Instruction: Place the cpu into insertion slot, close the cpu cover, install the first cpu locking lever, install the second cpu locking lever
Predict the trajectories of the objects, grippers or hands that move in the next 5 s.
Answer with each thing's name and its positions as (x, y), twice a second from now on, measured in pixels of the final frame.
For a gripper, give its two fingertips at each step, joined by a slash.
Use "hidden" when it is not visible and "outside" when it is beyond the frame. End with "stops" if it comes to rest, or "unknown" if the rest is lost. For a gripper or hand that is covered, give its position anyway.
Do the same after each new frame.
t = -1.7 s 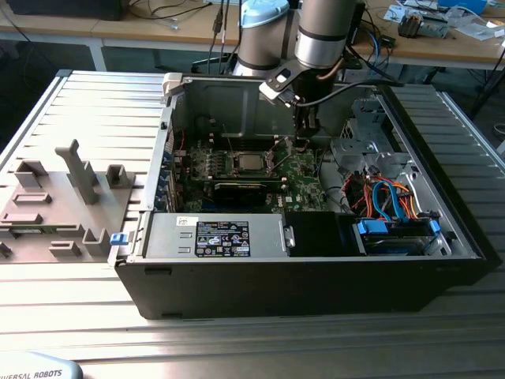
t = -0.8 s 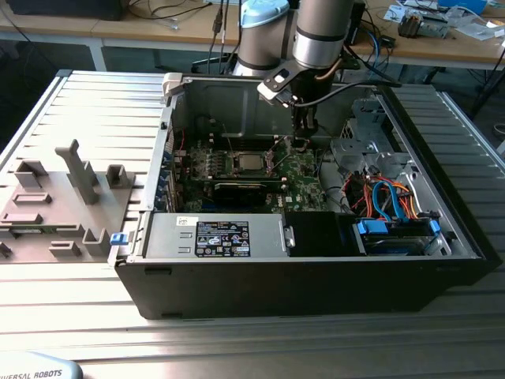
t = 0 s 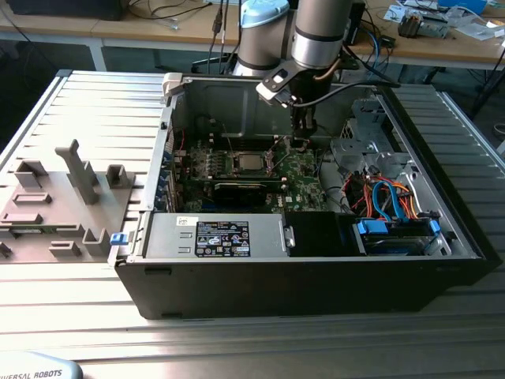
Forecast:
metal cpu cover: (279, 154) (278, 153) (277, 153) (275, 152) (274, 152) (274, 152) (273, 152) (273, 152) (271, 151) (263, 155) (251, 161)
gripper: (296, 146)/(296, 146) (295, 146)/(295, 146) (293, 146)/(293, 146) (292, 146)/(292, 146) (289, 146)/(289, 146) (287, 146)/(287, 146) (287, 146)/(287, 146) (286, 146)/(286, 146) (284, 146)/(284, 146) (281, 146)/(281, 146) (278, 146)/(278, 145)

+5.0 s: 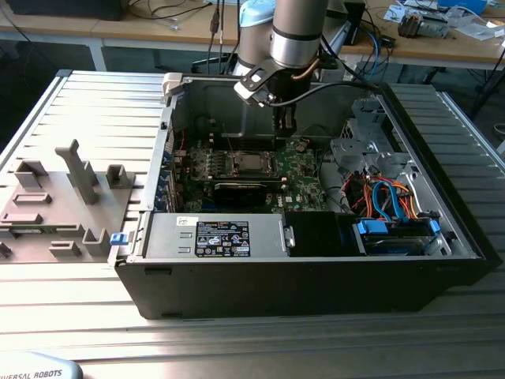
gripper: (278, 146)/(278, 145) (277, 146)/(277, 145) (275, 146)/(275, 145) (273, 146)/(273, 145) (272, 146)/(272, 145) (271, 146)/(271, 145) (270, 146)/(270, 145) stops

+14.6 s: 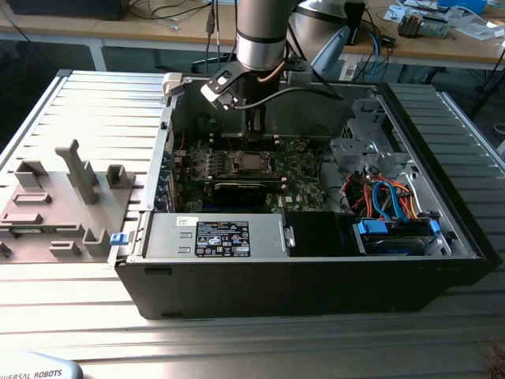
gripper: (252, 148)/(252, 147) (252, 148)/(252, 148) (251, 148)/(251, 148) (251, 148)/(251, 148) (251, 148)/(251, 148) (250, 149)/(250, 148) (249, 149)/(249, 149) (248, 151)/(248, 151) (248, 151)/(248, 151) (242, 152)/(242, 151) (242, 154)/(242, 154)

